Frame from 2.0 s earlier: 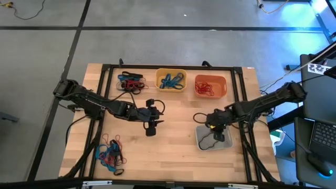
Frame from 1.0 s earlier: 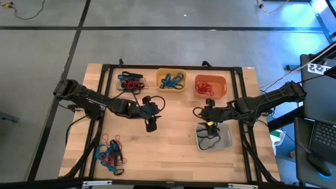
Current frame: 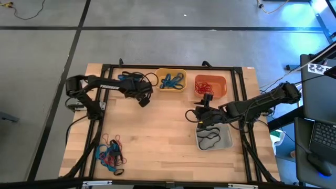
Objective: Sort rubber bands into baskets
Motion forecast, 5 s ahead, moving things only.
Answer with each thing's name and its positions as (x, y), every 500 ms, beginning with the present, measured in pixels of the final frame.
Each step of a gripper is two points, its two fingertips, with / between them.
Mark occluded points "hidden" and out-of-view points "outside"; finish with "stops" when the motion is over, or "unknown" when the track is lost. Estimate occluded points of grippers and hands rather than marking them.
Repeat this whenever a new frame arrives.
thick black rubber band: hidden hidden hidden hidden (154, 96) (157, 101) (162, 105) (168, 106) (169, 107) (168, 108) (168, 110)
robot's left gripper: (138, 91)/(141, 95) (138, 94)/(139, 97) (143, 98)/(143, 98) (144, 92)/(144, 92) (149, 95)/(149, 95) (156, 100)/(156, 101) (166, 105)/(166, 105) (171, 105)/(171, 106) (171, 105)/(171, 105) (171, 105)/(171, 106) (169, 105)/(170, 110)
robot's right gripper: (193, 111)/(194, 104) (193, 111)/(194, 104) (192, 111)/(194, 104) (192, 111)/(194, 104) (186, 112)/(190, 100) (175, 113)/(178, 100) (167, 114)/(171, 101) (162, 116)/(165, 102) (163, 113)/(164, 106) (163, 111)/(164, 110) (165, 111)/(165, 111)

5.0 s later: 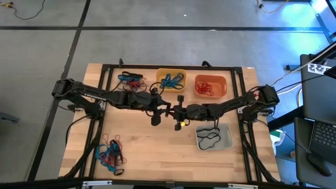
thick black rubber band: (168, 110) (187, 120) (203, 130) (206, 134) (207, 135) stops
robot's left gripper: (169, 105)/(170, 110) (162, 113)/(162, 120) (162, 116)/(162, 122) (162, 116)/(162, 122) (162, 115)/(162, 121) (155, 108)/(157, 114) (144, 99)/(147, 103) (137, 92)/(141, 96) (134, 96)/(137, 99) (128, 96)/(132, 98) (127, 98)/(131, 101)
robot's right gripper: (165, 111)/(165, 111) (185, 118)/(185, 117) (205, 134)/(205, 133) (211, 134)/(211, 133) (213, 141)/(213, 134) (197, 125)/(196, 118) (187, 118)/(187, 110) (182, 110)/(184, 102) stops

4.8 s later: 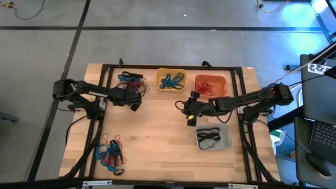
small black rubber band: hidden hidden hidden hidden (165, 110) (167, 111) (168, 113) (169, 114) (176, 116) (187, 119) hidden
robot's left gripper: (127, 96)/(130, 99) (129, 99)/(130, 100) (134, 102)/(134, 103) (144, 107)/(144, 107) (163, 110)/(163, 111) (168, 109)/(168, 110) (170, 115)/(170, 116) (170, 115)/(170, 116) (170, 113)/(170, 118) (166, 113)/(165, 119) (166, 113)/(165, 119)
robot's right gripper: (181, 111)/(182, 104) (181, 111)/(182, 104) (181, 111)/(182, 103) (180, 115)/(180, 107) (175, 117)/(175, 105) (170, 118)/(169, 106) (169, 118)/(169, 108) (167, 116)/(167, 113) (167, 113)/(167, 113) (185, 117)/(184, 117) (203, 125)/(203, 124)

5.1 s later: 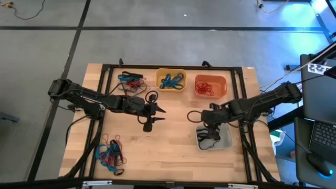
robot's left gripper: (166, 113)/(165, 119) (165, 113)/(165, 119) (165, 113)/(165, 119) (164, 111)/(164, 116) (154, 99)/(155, 104) (141, 94)/(144, 98) (134, 93)/(138, 96) (136, 92)/(140, 96) (137, 94)/(140, 97) (140, 97)/(140, 97) (145, 102)/(145, 102)
robot's right gripper: (205, 125)/(205, 124) (207, 129)/(208, 127) (207, 134)/(209, 127) (195, 123)/(196, 116) (183, 113)/(184, 105) (174, 105)/(175, 97) stops

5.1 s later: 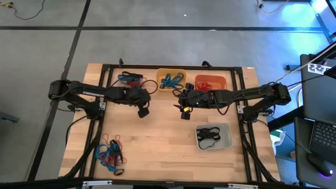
wide black rubber band loop: hidden (156, 106) (158, 106) (160, 106) (160, 106) (160, 106) (161, 107) (162, 109) (164, 111) (181, 120) (198, 128)
robot's left gripper: (148, 102)/(148, 102) (154, 108)/(154, 108) (157, 106)/(157, 107) (161, 104)/(161, 105) (162, 102)/(163, 103) (162, 102)/(163, 103) (163, 102)/(163, 103) (163, 99)/(164, 103) (157, 100)/(157, 105) stops
robot's right gripper: (174, 105)/(176, 96) (173, 108)/(175, 100) (166, 110)/(167, 97) (159, 113)/(159, 100) (156, 113)/(157, 101) (156, 111)/(156, 103) (156, 107)/(156, 106) (156, 107)/(156, 106) (159, 107)/(159, 107) (176, 116)/(176, 116) (192, 125)/(192, 124)

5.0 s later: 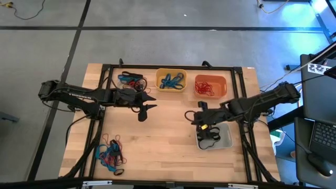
wide black rubber band loop: (198, 128) (203, 138) (203, 138) (205, 139) (207, 140) stops
robot's left gripper: (156, 100)/(157, 105) (156, 100)/(157, 105) (156, 100)/(157, 105) (156, 100)/(157, 105) (157, 101)/(157, 106) (156, 101)/(157, 106) (151, 95)/(153, 99) (141, 90)/(144, 93) (134, 91)/(138, 93) (134, 90)/(137, 92) (137, 94)/(137, 94)
robot's right gripper: (192, 125)/(192, 124) (201, 129)/(201, 128) (206, 130)/(206, 130) (208, 131)/(209, 128) (207, 134)/(208, 126) (193, 122)/(195, 113) (177, 113)/(179, 105) stops

